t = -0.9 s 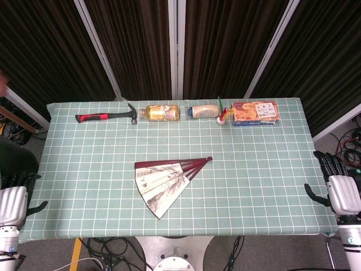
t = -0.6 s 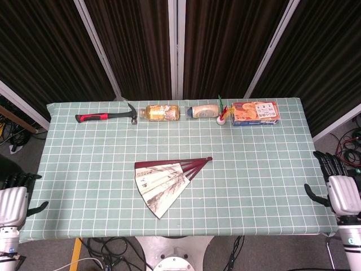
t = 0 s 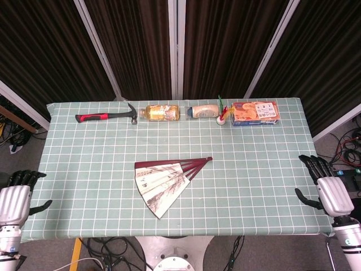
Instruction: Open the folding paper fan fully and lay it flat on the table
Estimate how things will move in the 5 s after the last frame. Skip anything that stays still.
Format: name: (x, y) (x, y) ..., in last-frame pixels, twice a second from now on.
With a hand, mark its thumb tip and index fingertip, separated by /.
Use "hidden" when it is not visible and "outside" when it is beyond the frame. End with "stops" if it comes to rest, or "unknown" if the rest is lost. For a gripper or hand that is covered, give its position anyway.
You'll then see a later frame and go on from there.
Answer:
folding paper fan with dark red ribs: (165, 182) (165, 182) (165, 182) (165, 182) (165, 182) (166, 183) (166, 183) (162, 181) (152, 167) (147, 149) (153, 151)
left robot hand: (51, 201)/(46, 175) (96, 176)/(100, 154) (141, 166)/(149, 151) (162, 166)/(168, 153) (167, 167)/(172, 155) (167, 169)/(172, 159) (168, 170)/(171, 160) (166, 165)/(167, 157) (154, 154)/(151, 149) (140, 144)/(132, 140) (141, 148)/(132, 144)
right robot hand: (296, 189)/(300, 156) (298, 183)/(302, 150) (295, 182)/(298, 149) (295, 181)/(298, 148) (299, 182)/(302, 148) (300, 182)/(304, 148) (301, 183)/(306, 149) (300, 183)/(304, 149) (285, 185)/(285, 153) (250, 180)/(245, 154) (215, 161)/(208, 139)

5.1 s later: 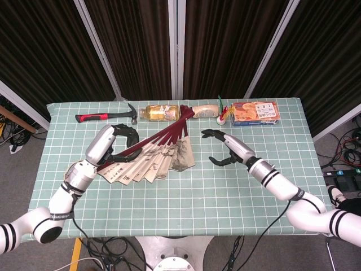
folding paper fan with dark red ribs: (153, 152) (154, 156) (153, 156) (154, 156) (164, 150) (169, 147) (176, 148) (184, 155) (190, 165) (192, 169) (192, 174)
left robot hand: (141, 150)/(133, 146) (141, 154)/(132, 150) (141, 155)/(132, 151) (138, 155)/(129, 151) (132, 157)/(125, 152) (125, 160)/(124, 154) (125, 167)/(129, 159) (129, 177)/(141, 163) (128, 188)/(146, 169) (124, 188)/(143, 161) (109, 176)/(117, 146)
right robot hand: (209, 158)/(202, 136) (193, 160)/(186, 139) (187, 158)/(187, 142) (192, 152)/(191, 141) (203, 141)/(199, 133) (218, 135)/(213, 128) (227, 138)/(223, 131) (232, 148)/(228, 140) (238, 162)/(233, 154) (243, 176)/(235, 154) (254, 183)/(248, 151)

